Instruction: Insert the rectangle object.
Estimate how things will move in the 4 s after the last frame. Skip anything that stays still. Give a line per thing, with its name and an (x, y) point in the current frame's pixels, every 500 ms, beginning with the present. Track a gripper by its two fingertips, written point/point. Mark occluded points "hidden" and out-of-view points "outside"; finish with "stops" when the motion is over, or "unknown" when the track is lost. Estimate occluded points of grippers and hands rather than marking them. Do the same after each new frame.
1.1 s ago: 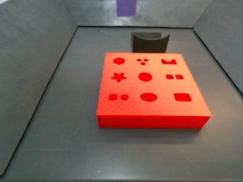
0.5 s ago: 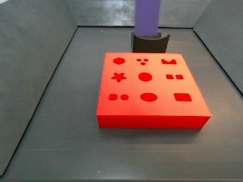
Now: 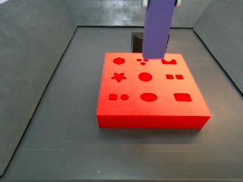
purple rectangular block: (157, 26) (161, 30) (173, 44) (185, 54) (200, 55) (201, 67) (195, 71) (190, 78) (188, 81)
gripper: (173, 2)/(144, 4) (176, 17)/(149, 17) (189, 27)/(164, 27) (196, 44)/(174, 45) (213, 42)/(190, 44) (213, 57)/(192, 59) (206, 63)/(186, 64) (201, 70)/(181, 71) (197, 75)/(178, 76)

